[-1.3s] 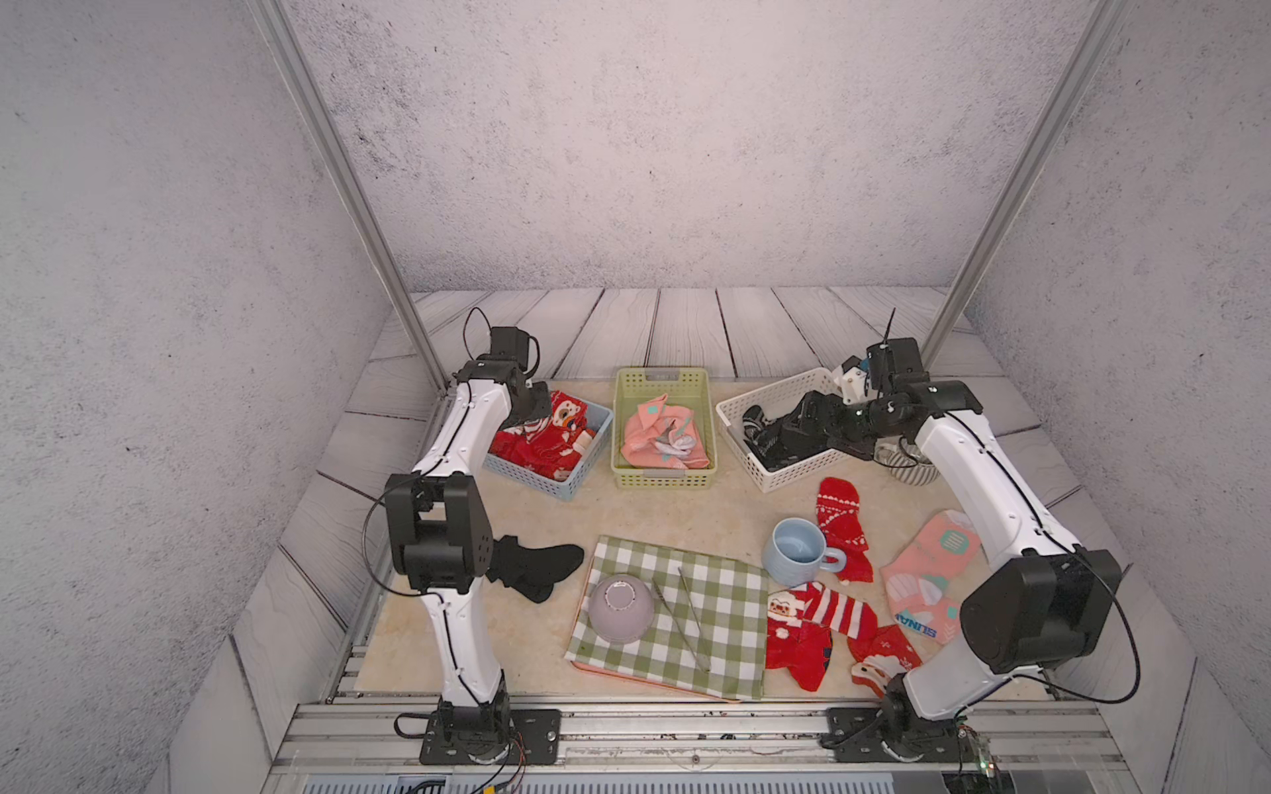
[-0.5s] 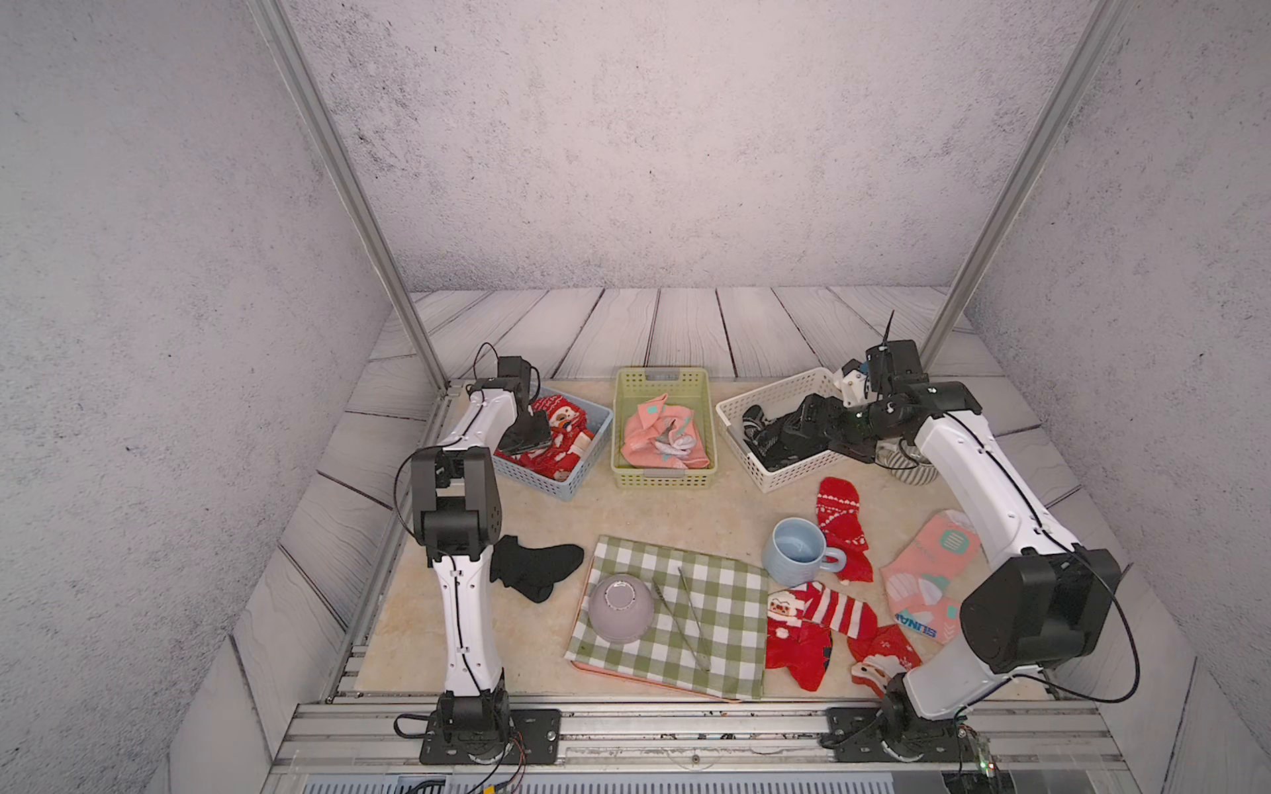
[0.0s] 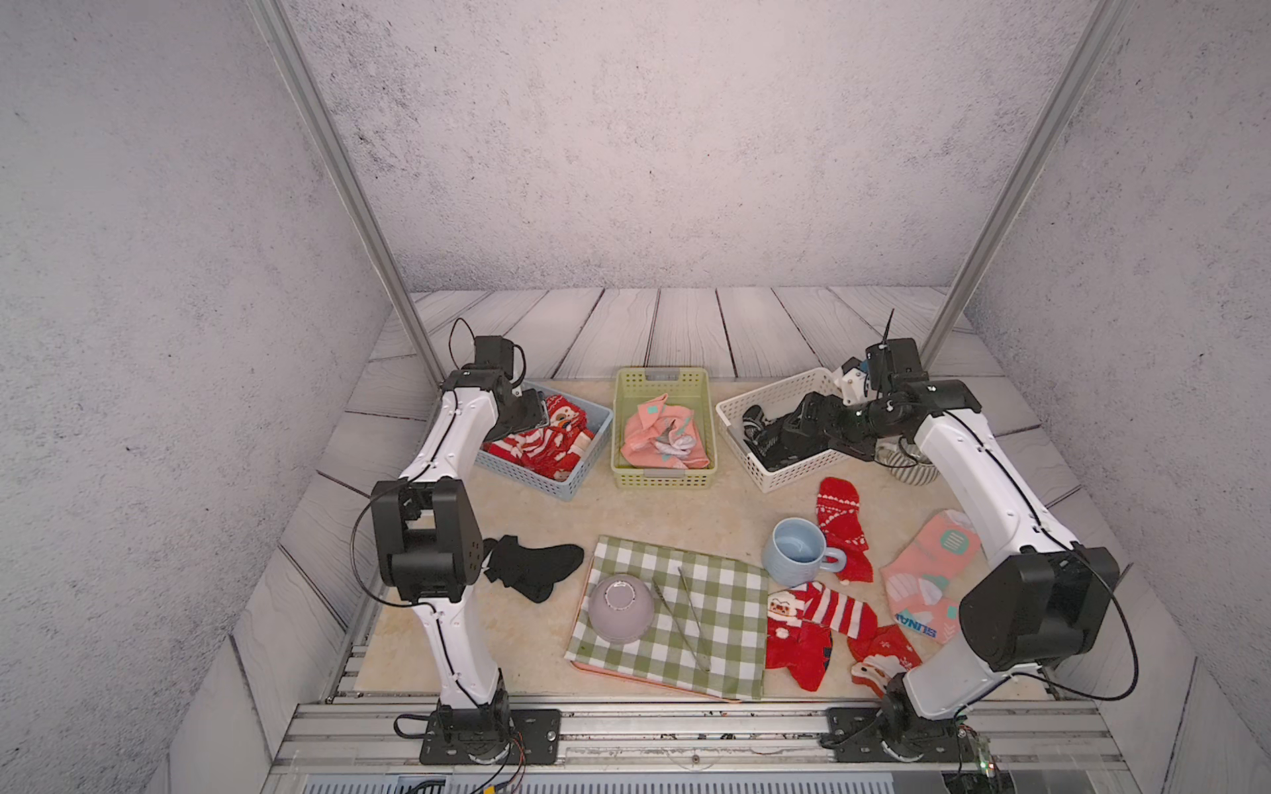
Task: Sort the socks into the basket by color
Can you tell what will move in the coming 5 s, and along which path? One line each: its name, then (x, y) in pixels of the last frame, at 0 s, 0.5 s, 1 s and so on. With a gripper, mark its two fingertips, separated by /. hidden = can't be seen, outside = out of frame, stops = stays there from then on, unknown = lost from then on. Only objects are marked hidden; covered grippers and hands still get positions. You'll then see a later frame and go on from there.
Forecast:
red sock with white pattern: (842, 528) (842, 528) (842, 528) (842, 528) (842, 528) (840, 526) (847, 524) (831, 464) (785, 437) (766, 435) (752, 434)
robot's left gripper: (513, 429)/(545, 420) (498, 412)/(546, 397) (524, 419)/(575, 409) (550, 435)/(600, 428) (558, 432)/(607, 426) (573, 428)/(621, 422) (587, 420)/(633, 417) (636, 409)/(680, 423) (710, 407)/(747, 437) (750, 428)/(777, 449) (763, 427)/(764, 428)
robot's right gripper: (785, 425)/(828, 444) (786, 428)/(829, 447) (808, 461)/(854, 484) (831, 502)/(874, 530) (829, 512)/(862, 533) (830, 522)/(855, 539) (848, 514)/(850, 516) (842, 444)/(844, 445) (789, 413)/(791, 414) (763, 417)/(765, 418) (757, 417)/(774, 424)

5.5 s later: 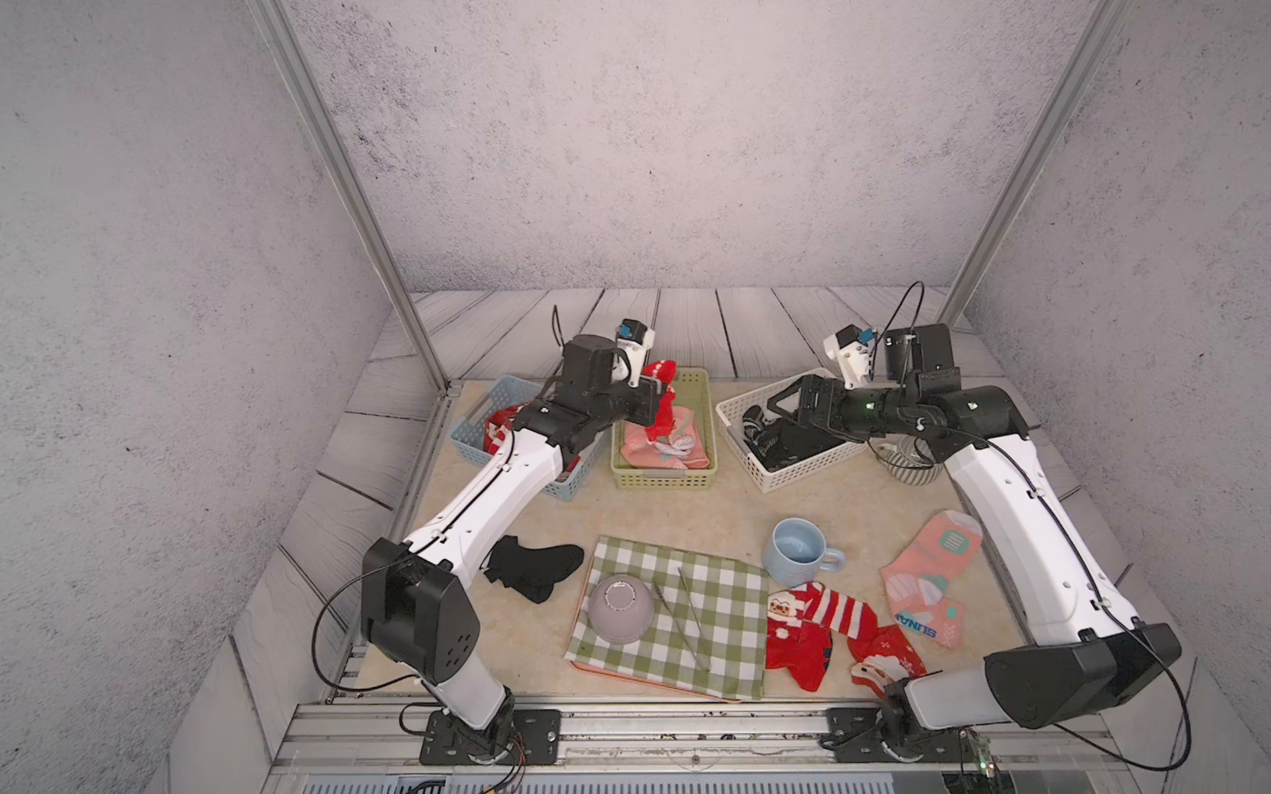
red sock with white pattern: (661, 399) (548, 421) (530, 441) stops
robot's left gripper: (663, 387)/(665, 387) (552, 390)/(554, 390) (543, 433)/(545, 433) (530, 444)/(552, 438) (525, 419)/(554, 412) (532, 417)/(541, 414) (525, 440)/(546, 432) (511, 401)/(553, 387) (519, 389)/(564, 378) (577, 401)/(621, 400) (600, 422)/(643, 426)
robot's right gripper: (769, 404)/(808, 417) (779, 412)/(819, 428) (790, 417)/(831, 434) (792, 418)/(833, 436) (790, 415)/(831, 434) (788, 417)/(828, 437) (787, 419)/(827, 439) (785, 422)/(825, 442) (796, 456)/(842, 478) (833, 500)/(880, 533) (887, 513)/(927, 556)

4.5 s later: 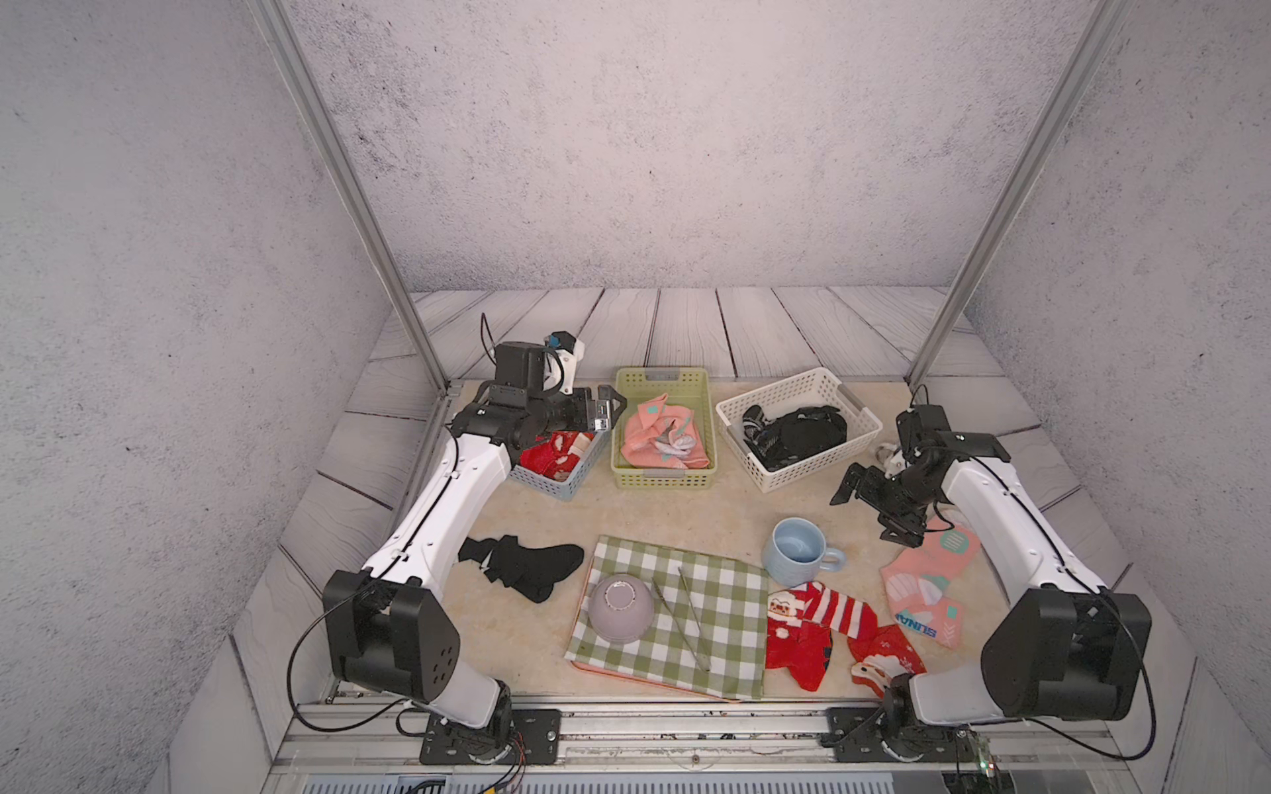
pink sock with teal patches: (929, 574) (927, 574) (925, 574) (921, 574) (908, 561) (887, 490) (842, 436) (786, 415) (748, 405) (744, 426) (710, 408)
robot's left gripper: (580, 402)/(624, 402) (600, 422)/(643, 426) (601, 422)/(643, 427) (601, 420)/(644, 424) (608, 416)/(649, 420) (645, 403)/(683, 417) (700, 408)/(734, 440) (733, 411)/(764, 452) (737, 411)/(771, 448) (756, 426)/(758, 427) (715, 385)/(716, 386)
robot's right gripper: (834, 503)/(882, 536) (890, 514)/(930, 557) (896, 538)/(932, 575) (901, 549)/(914, 564) (908, 541)/(910, 543) (907, 478)/(909, 480) (849, 411)/(850, 412) (791, 392)/(792, 393) (762, 390)/(763, 391) (757, 393)/(759, 396) (774, 370)/(799, 395)

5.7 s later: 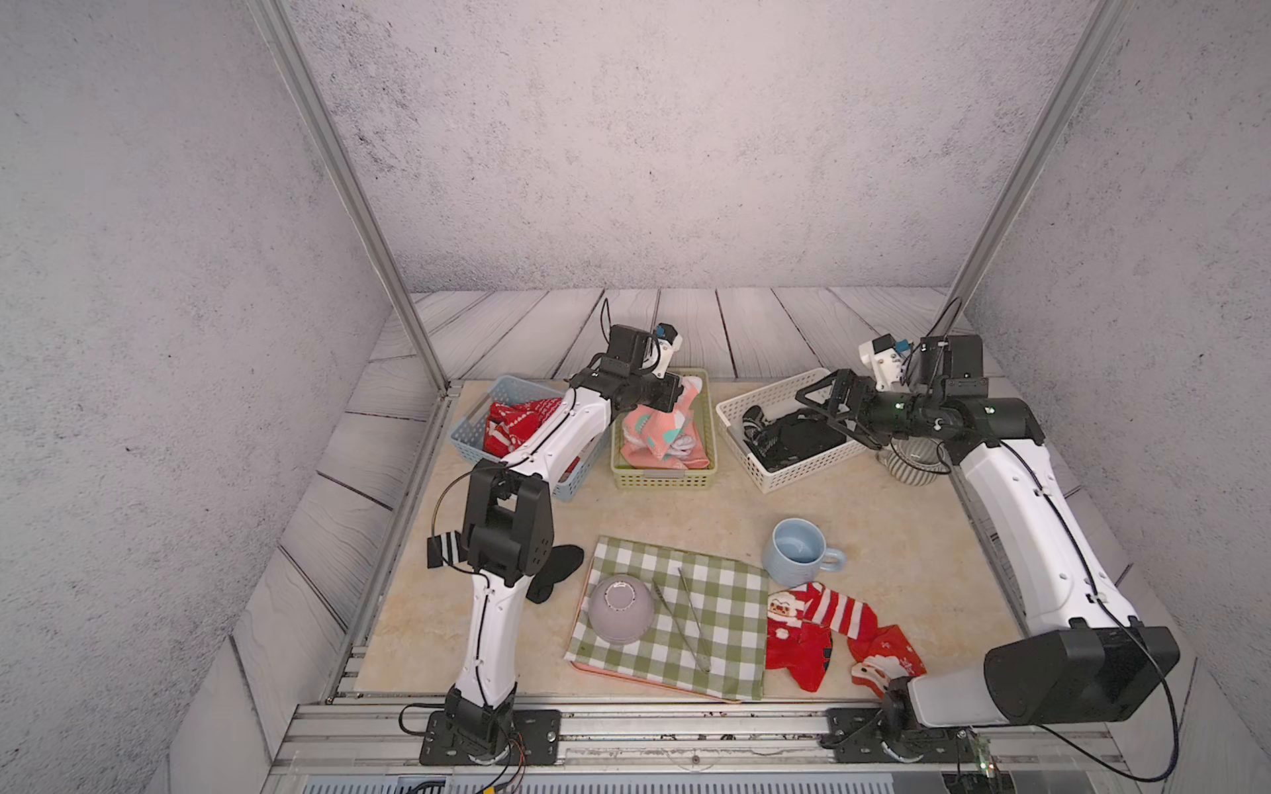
robot's left gripper: (680, 388)/(682, 388) (671, 407)/(675, 408) (662, 407)/(682, 410) (651, 404)/(683, 407) (639, 421)/(678, 425) (646, 398)/(680, 403) (654, 428)/(686, 430) (640, 379)/(681, 385) (553, 464)/(605, 455) (529, 551)/(578, 528) (554, 563)/(587, 546)
robot's right gripper: (798, 395)/(828, 420) (795, 402)/(826, 428) (794, 404)/(824, 430) (793, 403)/(822, 430) (792, 406)/(822, 433) (791, 407)/(820, 435) (790, 415)/(820, 441) (780, 420)/(812, 443) (740, 460)/(778, 472) (739, 471)/(778, 481) (739, 472)/(778, 482)

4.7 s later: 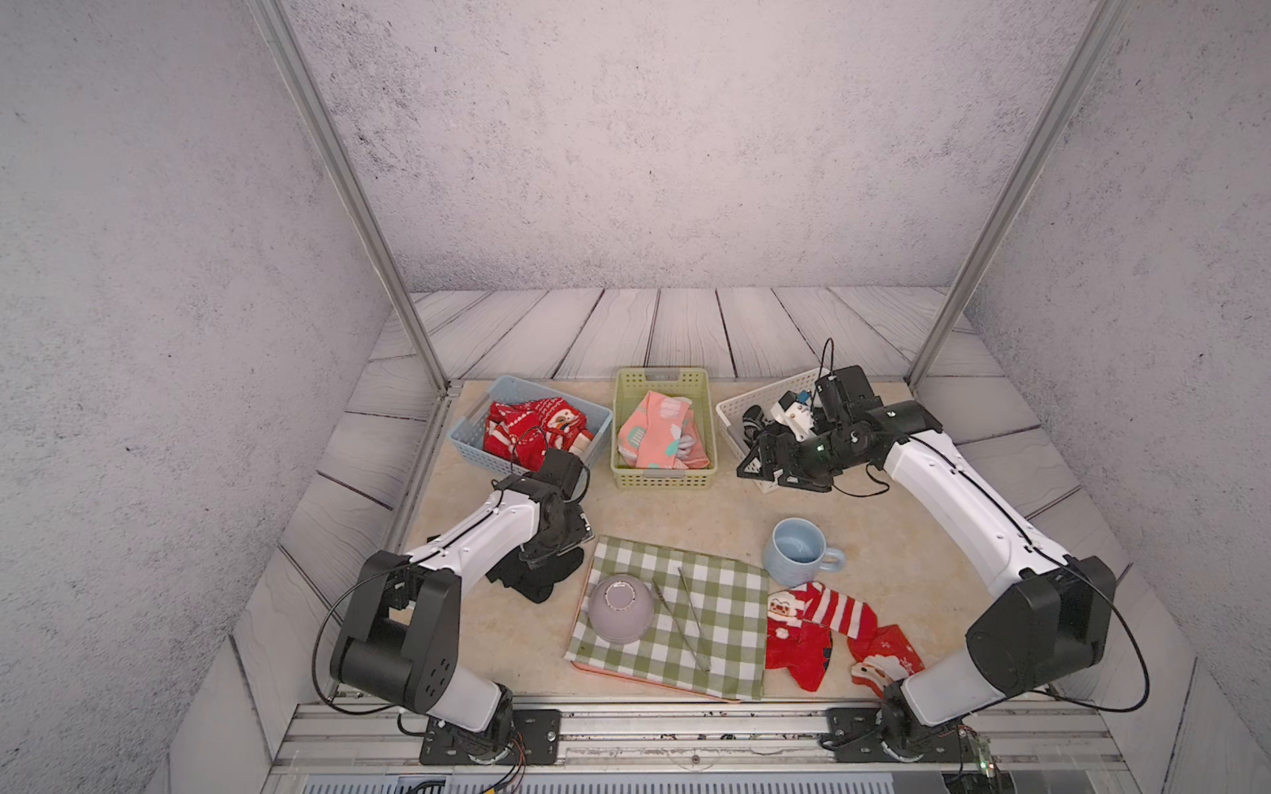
black sock with white stripes: (512, 558) (514, 558) (520, 554) (561, 520) (618, 478) (663, 446) (707, 415) (736, 393) (766, 389) (785, 421) (794, 427)
robot's left gripper: (545, 556)/(579, 538) (560, 567)/(588, 554) (571, 554)/(573, 553) (573, 496)/(575, 495) (634, 432)/(636, 432) (690, 389)/(692, 389) (709, 388)/(711, 388) (677, 388)/(725, 382) (601, 403)/(651, 393) (554, 424)/(607, 412) (552, 427)/(604, 413)
robot's right gripper: (739, 472)/(778, 482) (739, 472)/(778, 482) (736, 471)/(775, 481) (728, 468)/(763, 479) (711, 438)/(736, 450) (693, 423)/(718, 422) (707, 402)/(716, 400) (726, 379)/(728, 378) (772, 367)/(773, 367) (780, 427)/(781, 428) (799, 432)/(800, 433)

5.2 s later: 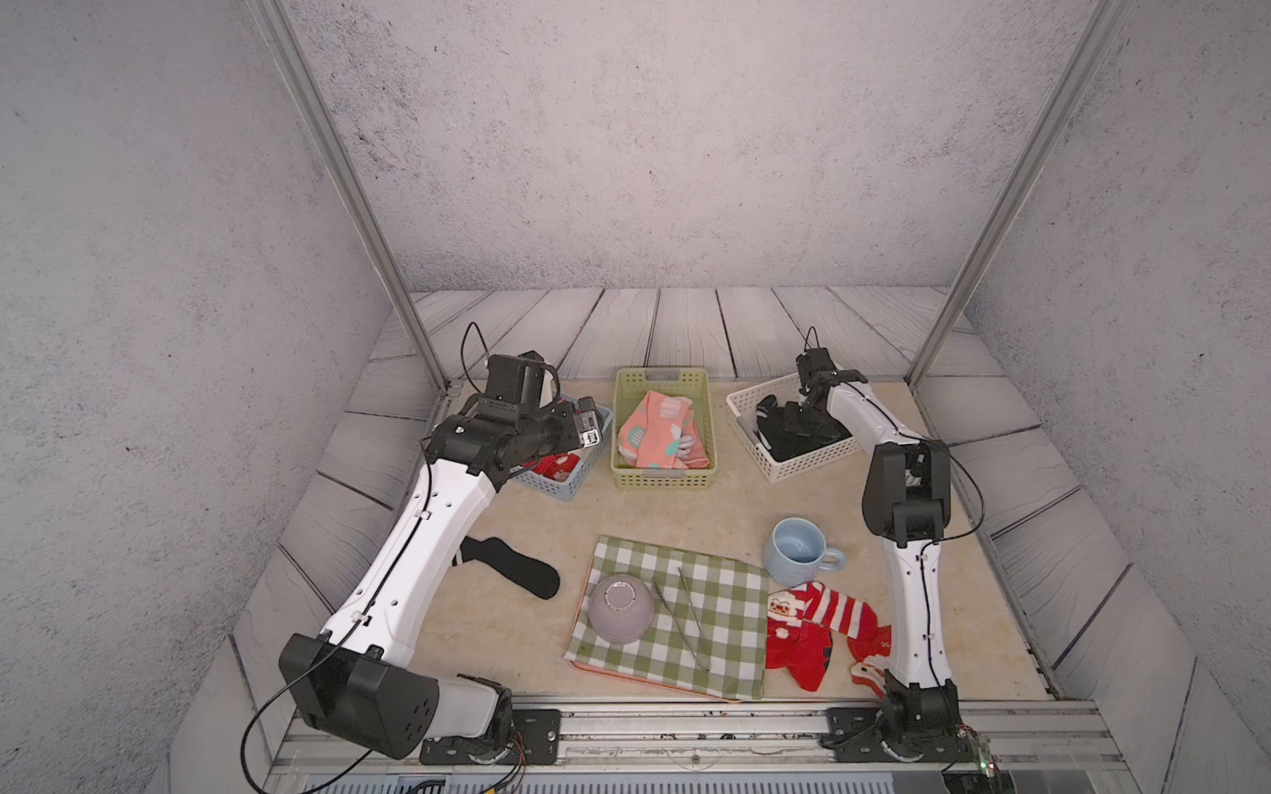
black sock with white stripes: (506, 566) (506, 566) (506, 566) (506, 566) (506, 566) (507, 566) (514, 558) (550, 514) (612, 452) (673, 429) (696, 426)
robot's left gripper: (549, 435)/(600, 420) (543, 453)/(594, 436) (530, 478)/(581, 457) (496, 533)/(543, 500) (505, 584)/(542, 553) (519, 595)/(549, 568) (541, 573)/(543, 572) (560, 491)/(562, 490) (620, 427)/(622, 427) (685, 407)/(686, 407) (713, 395)/(715, 396)
robot's right gripper: (794, 433)/(807, 435) (785, 438)/(823, 447) (786, 417)/(833, 432) (778, 418)/(826, 432) (776, 421)/(825, 432) (776, 421)/(825, 432) (773, 420)/(821, 431) (742, 421)/(784, 431) (710, 407)/(738, 418) (695, 375)/(707, 395) (694, 378)/(699, 410)

